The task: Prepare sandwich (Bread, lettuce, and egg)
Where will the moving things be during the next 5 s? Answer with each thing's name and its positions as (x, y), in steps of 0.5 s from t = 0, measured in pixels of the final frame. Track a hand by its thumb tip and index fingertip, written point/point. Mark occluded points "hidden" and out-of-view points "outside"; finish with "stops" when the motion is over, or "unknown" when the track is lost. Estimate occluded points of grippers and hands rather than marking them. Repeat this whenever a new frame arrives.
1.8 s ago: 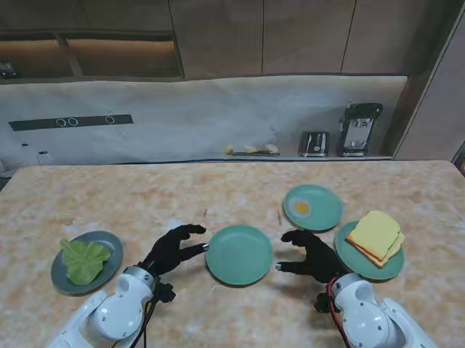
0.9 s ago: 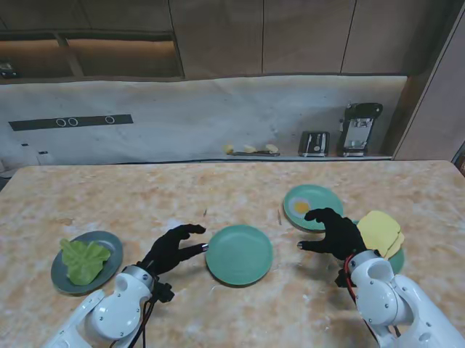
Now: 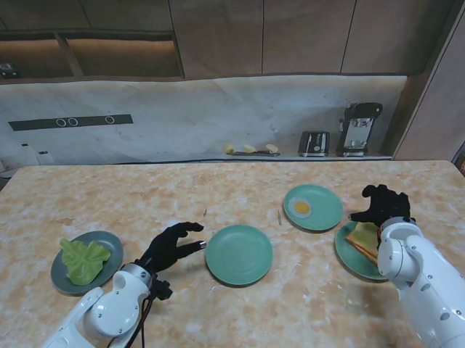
slice of bread: (374, 235) (374, 235) (374, 235) (373, 234) (371, 234) (369, 231) (369, 228) (360, 227) (322, 225) (282, 232) (254, 241)
left hand: (205, 244)/(203, 228) (206, 245)/(203, 229) (206, 246)/(204, 230) (206, 245)/(204, 230) (205, 245)/(203, 229) (204, 244)/(202, 229) (203, 243)/(201, 228) (201, 243)/(198, 227) (196, 244)/(194, 227) (194, 245)/(191, 228) (192, 246)/(189, 229)
right hand: (349, 217)/(363, 194) (362, 221)/(381, 202) (363, 223)/(384, 208) (364, 223)/(384, 211) (366, 222)/(381, 209) (366, 218)/(373, 203) (364, 214)/(366, 200) (354, 212)/(352, 198) (318, 210)/(315, 196) (280, 217)/(277, 203) (252, 226)/(249, 212)

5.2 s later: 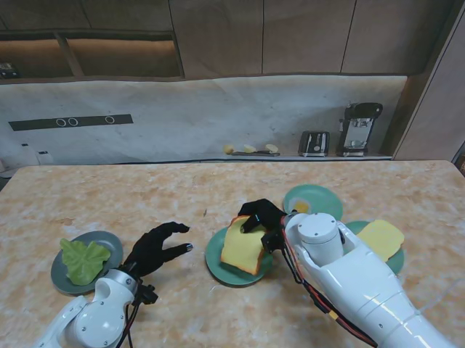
left hand: (192, 246)/(189, 229) (192, 247)/(188, 231) (192, 247)/(188, 231) (192, 247)/(188, 231) (191, 247)/(188, 231) (190, 247)/(187, 231) (179, 247)/(175, 228) (137, 248)/(129, 228) (109, 260)/(99, 236) (99, 269)/(91, 241) (105, 267)/(93, 241)
right hand: (242, 230)/(239, 215) (243, 239)/(237, 224) (245, 236)/(235, 222) (246, 239)/(232, 216) (252, 244)/(235, 218) (260, 239)/(245, 210) (273, 250)/(262, 220) (277, 260)/(269, 231) (278, 265)/(271, 236) (277, 269)/(268, 241) (276, 270)/(267, 243)

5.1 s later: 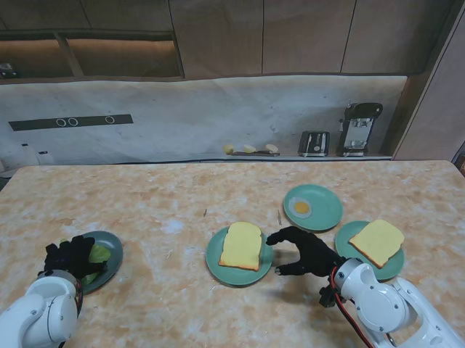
lettuce leaf: (84, 261) (81, 256) (79, 250) (77, 248) (81, 244) (113, 235) (150, 228) (195, 224) (216, 225) (231, 230) (235, 232)
left hand: (106, 266)/(94, 241) (102, 265)/(95, 243) (97, 260)/(95, 241) (94, 252)/(93, 235) (95, 243)/(94, 227) (115, 234)/(120, 218) (144, 227)/(151, 211) (187, 222)/(195, 205) (207, 221)/(214, 205) (221, 226)/(229, 210) (227, 227)/(235, 210)
right hand: (276, 270)/(267, 243) (275, 270)/(267, 244) (276, 270)/(267, 244) (276, 270)/(267, 245) (274, 269)/(267, 246) (275, 268)/(269, 244) (277, 268)/(272, 244) (280, 268)/(276, 244) stops

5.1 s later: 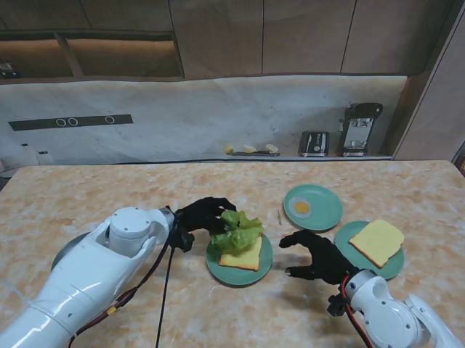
left hand: (228, 227)/(236, 210) (232, 235)/(241, 220) (231, 235)/(244, 220) (229, 238)/(239, 219) (226, 243)/(228, 217) (222, 241)/(225, 213) (212, 244)/(219, 218) (203, 247)/(209, 219) (195, 252)/(197, 222) (198, 265)/(203, 234) (202, 268)/(207, 237)
right hand: (286, 271)/(280, 245) (287, 272)/(281, 246) (287, 272)/(281, 246) (285, 272)/(280, 246) (284, 273)/(278, 246) (284, 272)/(278, 246) (284, 271)/(279, 245) (287, 264)/(281, 239) (292, 241)/(288, 218) (292, 221)/(288, 201) (298, 217)/(293, 198)

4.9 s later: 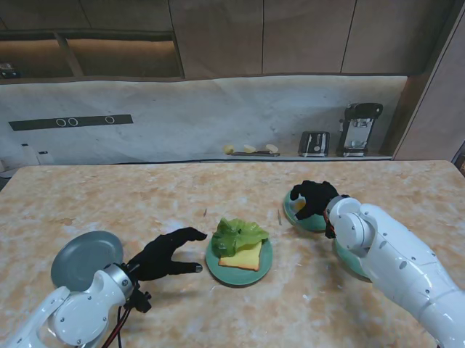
fried egg: (300, 207) (300, 207) (300, 207) (299, 206) (299, 205) (298, 205) (298, 207) (300, 209) (298, 207) (289, 205) (259, 216)
right hand: (296, 217)/(292, 198) (305, 218)/(297, 198) (305, 220)/(296, 199) (303, 216)/(295, 198) (301, 214)/(295, 201) (299, 213)/(294, 204) (298, 213)/(293, 205) (299, 216)/(294, 207) (297, 214)/(292, 205) (288, 211)/(283, 203) (259, 222)/(251, 215)

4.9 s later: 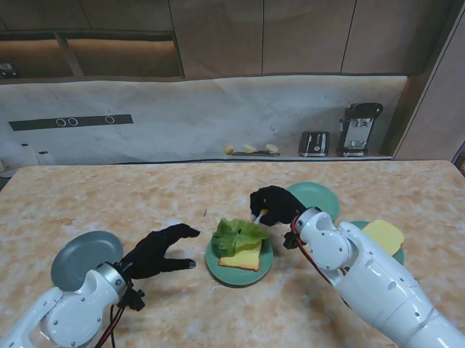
fried egg: (262, 214) (243, 228) (241, 232) (240, 239) (242, 246) stops
left hand: (195, 264)/(199, 233) (193, 265)/(197, 234) (193, 265)/(196, 235) (193, 266)/(196, 236) (193, 266)/(197, 236) (193, 264)/(198, 234) (197, 262)/(201, 232) (201, 261)/(205, 231) (201, 261)/(206, 231) stops
right hand: (262, 220)/(254, 212) (243, 233)/(236, 225) (242, 238)/(233, 231) (242, 242)/(232, 234) (243, 244)/(232, 232) (248, 234)/(237, 216) (289, 221)/(286, 200) (335, 224)/(338, 204) (363, 225)/(372, 207) (375, 229)/(391, 215) (371, 231)/(392, 222)

